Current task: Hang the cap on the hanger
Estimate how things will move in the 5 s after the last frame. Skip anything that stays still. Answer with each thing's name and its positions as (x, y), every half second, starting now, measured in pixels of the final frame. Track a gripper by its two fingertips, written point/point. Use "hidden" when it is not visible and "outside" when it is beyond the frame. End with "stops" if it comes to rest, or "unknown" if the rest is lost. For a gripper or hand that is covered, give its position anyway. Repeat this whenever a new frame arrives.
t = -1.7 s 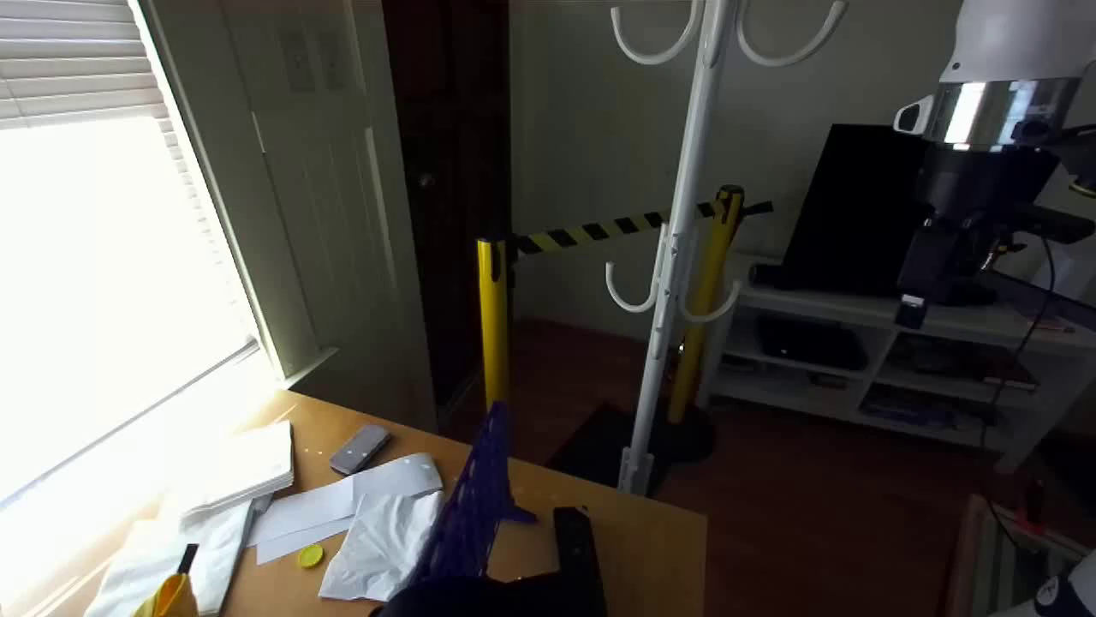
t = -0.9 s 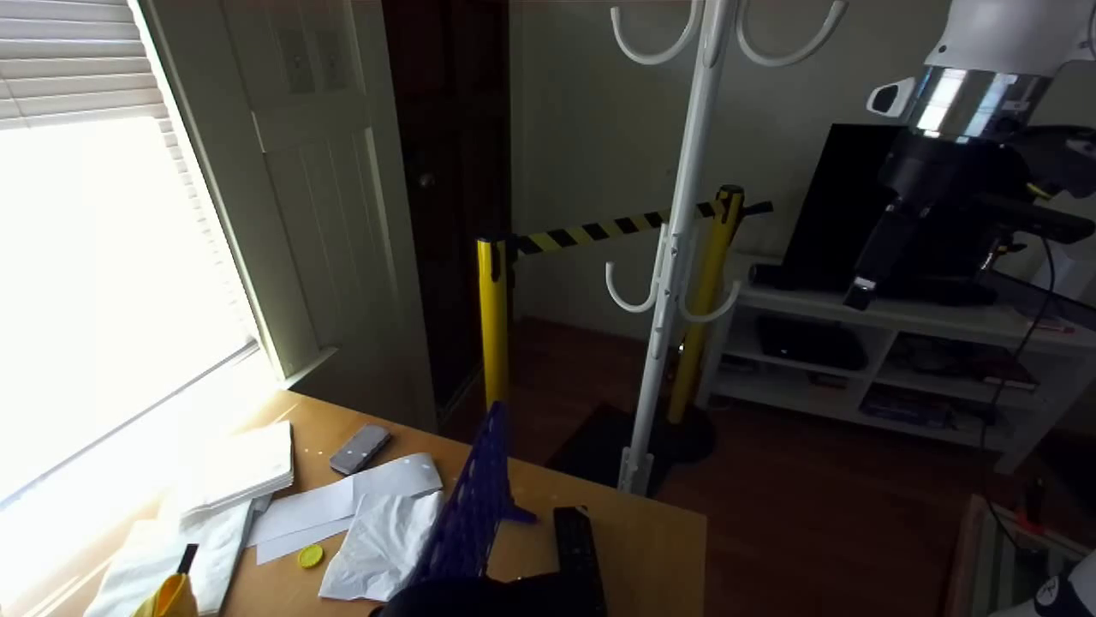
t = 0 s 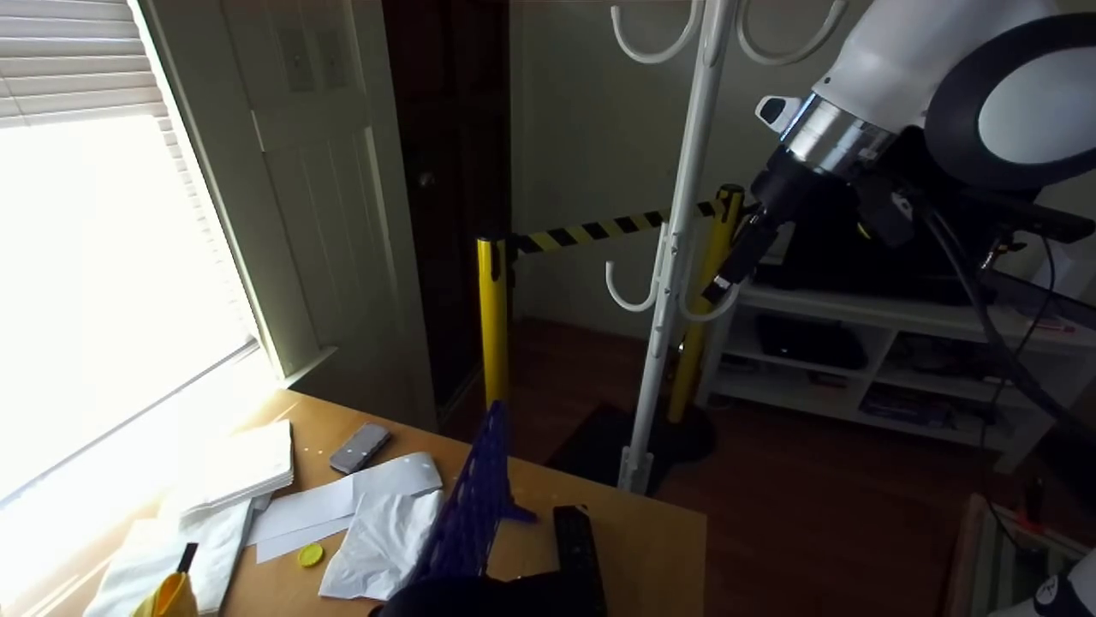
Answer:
gripper: (726, 269)/(709, 296) (703, 305)/(696, 336) (643, 449)/(661, 505) (626, 476)/(648, 534) (596, 517)/(635, 580) (569, 545)/(615, 609) (549, 544)/(598, 608) (545, 560)/(583, 611) (545, 562)/(574, 602) (556, 585)/(560, 591) (541, 601)/(544, 605)

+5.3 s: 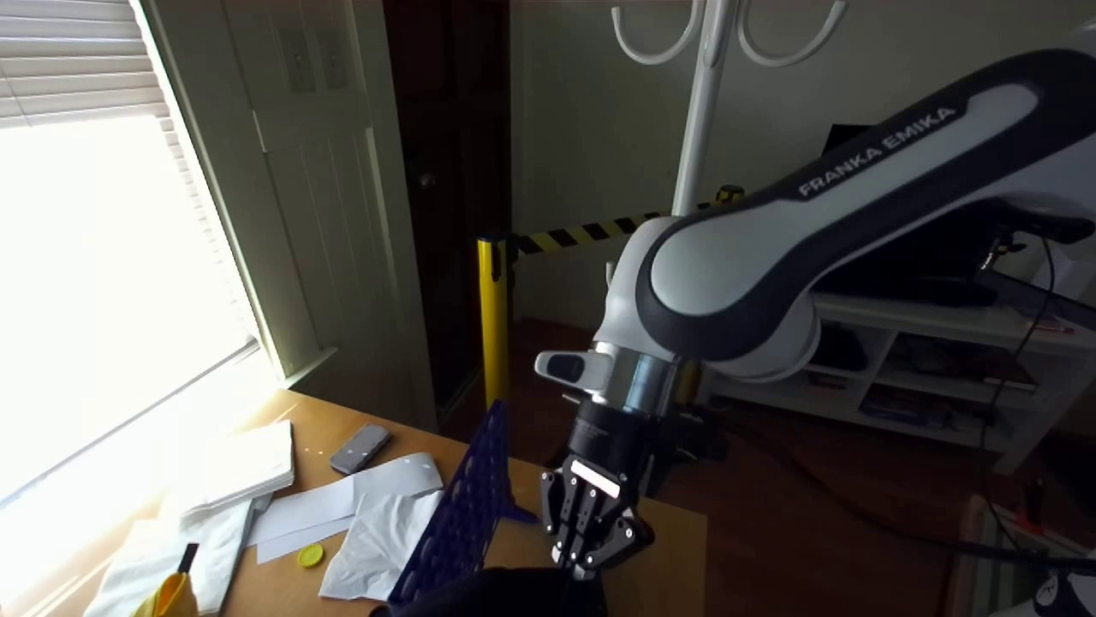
black cap: (505, 600) (521, 477) (634, 297) (726, 161) (750, 130) (743, 94) (736, 93) (734, 99) (719, 113) (711, 126) (703, 139)
gripper: (563, 593)/(567, 596) (640, 434)/(644, 435) (742, 326)/(746, 327) (816, 231)/(821, 231) (816, 214)/(821, 215) (801, 164)/(804, 163) (788, 159)/(790, 160) (783, 160)/(784, 160) (766, 186)/(767, 187) (759, 204)/(760, 205) (770, 186)/(773, 191)

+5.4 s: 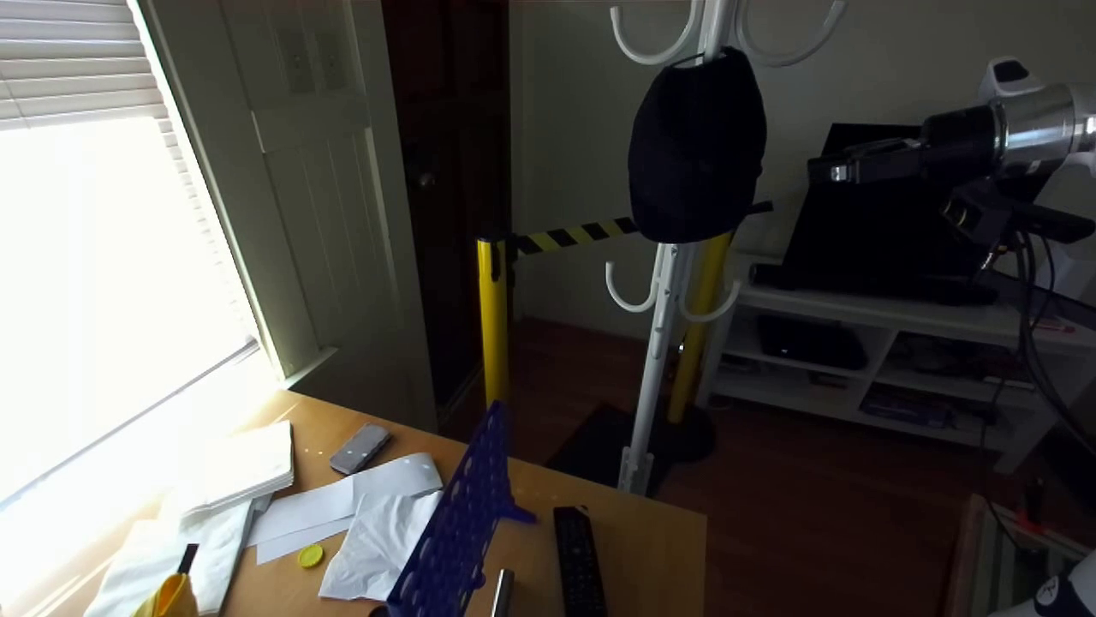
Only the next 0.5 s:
gripper: (807, 169)/(807, 178) (853, 213)/(876, 219)

